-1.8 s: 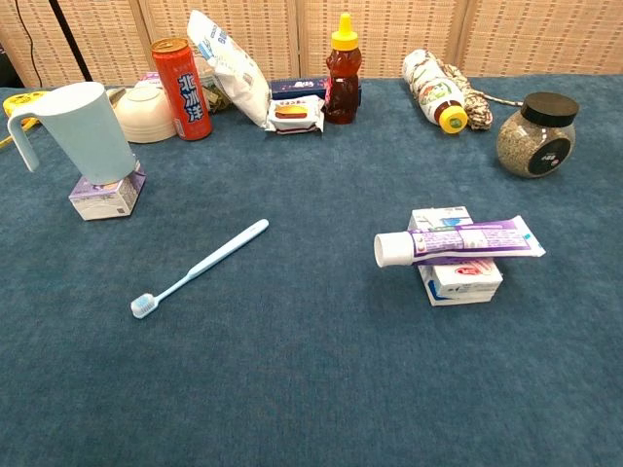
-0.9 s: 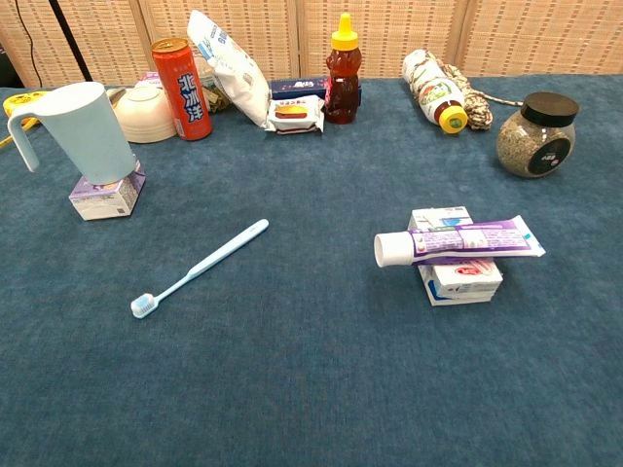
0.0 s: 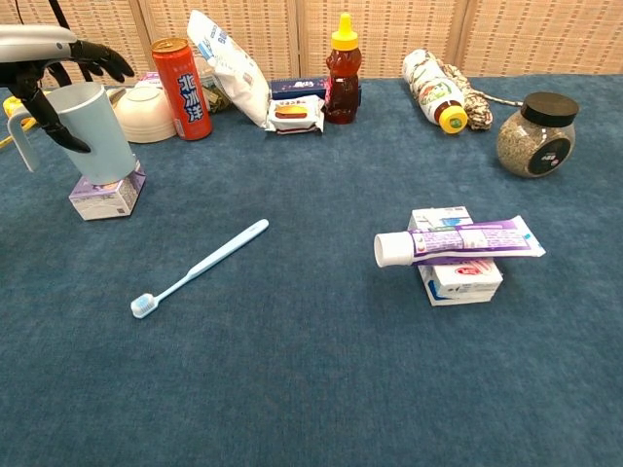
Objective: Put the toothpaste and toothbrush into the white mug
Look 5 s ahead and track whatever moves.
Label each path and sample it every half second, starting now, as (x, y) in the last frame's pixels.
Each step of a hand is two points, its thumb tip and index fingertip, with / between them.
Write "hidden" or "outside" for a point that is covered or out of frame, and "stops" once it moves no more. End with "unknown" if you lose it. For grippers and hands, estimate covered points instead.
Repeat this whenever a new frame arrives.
pale blue-white mug: (86, 131) (92, 113) (186, 121) (262, 132) (266, 151) stops
left robot hand: (89, 150)/(132, 74) (101, 127)/(124, 85) (196, 137)/(219, 94) (273, 150)/(299, 101) (277, 164)/(315, 92) (239, 150)/(288, 53) outside outside outside outside outside
right robot hand: outside outside outside outside outside outside outside outside outside (514, 269)/(451, 197) (483, 270)/(442, 220)

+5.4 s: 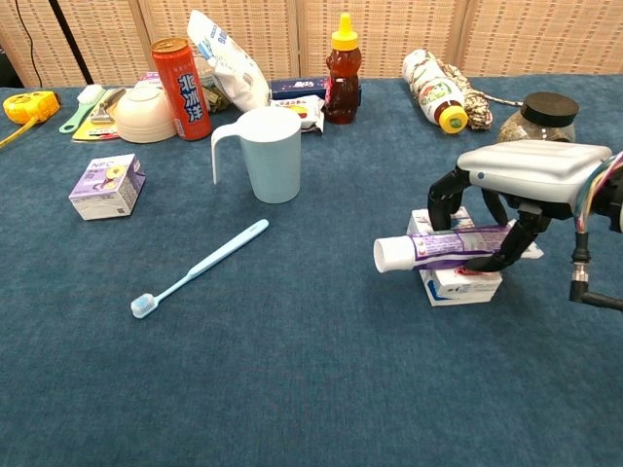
purple and white toothpaste tube: (457, 247) (444, 214) (418, 138) (368, 64) (301, 6) (251, 17) (234, 46) (235, 63) (242, 79) (244, 88) (249, 95)
right robot hand: (466, 265)/(441, 231) (451, 230)/(434, 197) (426, 156)/(414, 118) (367, 76)/(365, 47) (280, 0)/(290, 0) (234, 12)/(243, 0) (220, 49)/(234, 14) (226, 71)/(241, 41) (236, 93)/(251, 64) (241, 97)/(252, 71) (253, 91)/(255, 66)

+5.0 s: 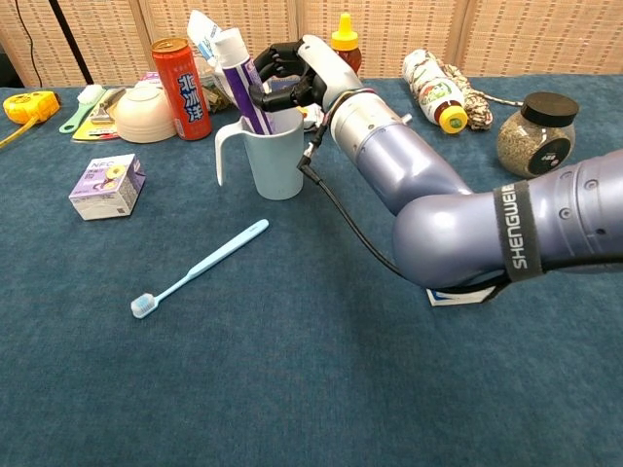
purple and white toothpaste tube: (249, 95) (260, 117) stops
light blue toothbrush: (200, 269) (200, 269) (200, 269) (200, 269) (200, 269) (200, 269) (200, 269) (200, 269) (200, 269) (202, 270) (216, 277)
left robot hand: outside outside outside outside outside (0, 102)/(43, 31) (38, 171)/(110, 109) (87, 241)/(185, 192) (147, 271)/(244, 240) (175, 284)/(272, 251) (206, 294)/(306, 256)
right robot hand: (253, 91)/(255, 66) (261, 63)/(245, 41) (309, 13)/(299, 7) (502, 67)/(518, 0) outside outside outside outside outside outside outside

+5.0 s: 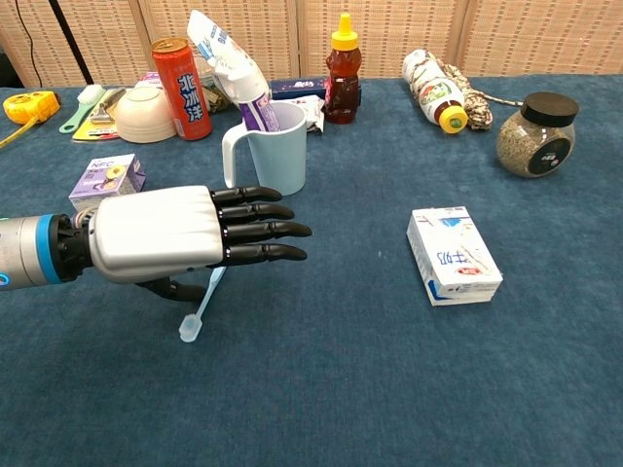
light blue toothbrush: (215, 277) (226, 278) (227, 278) (227, 278) (227, 278) (227, 278) (228, 276) (237, 250) (251, 179) (282, 31) (313, 17)
left robot hand: (205, 294)/(306, 256) (215, 298)/(317, 250) (214, 294)/(283, 271) (210, 287)/(264, 273) (212, 282)/(252, 274) (219, 282)/(239, 282) (223, 281)/(235, 281) (233, 252)/(245, 250) (247, 182)/(262, 176) (282, 38)/(293, 30) (314, 12)/(322, 7)

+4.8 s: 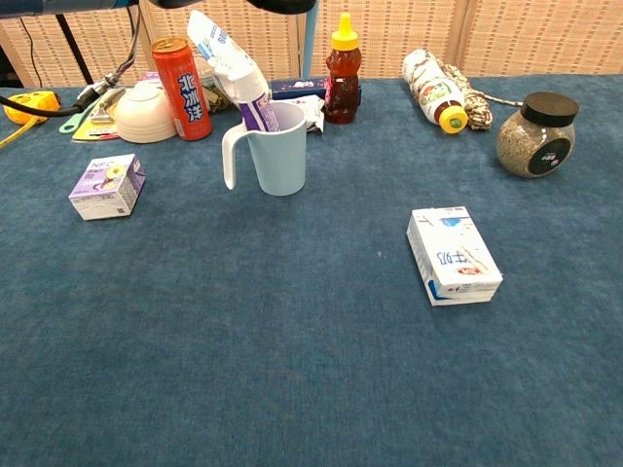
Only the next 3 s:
light blue toothbrush: (311, 12) (317, 26) (303, 45) (301, 61) (283, 95) (253, 122) (253, 124)
left robot hand: (312, 4)/(319, 0) (318, 27)/(326, 20) (304, 48)/(311, 42) (301, 64)/(308, 58) (298, 58)/(316, 51) (294, 43)/(317, 32) outside

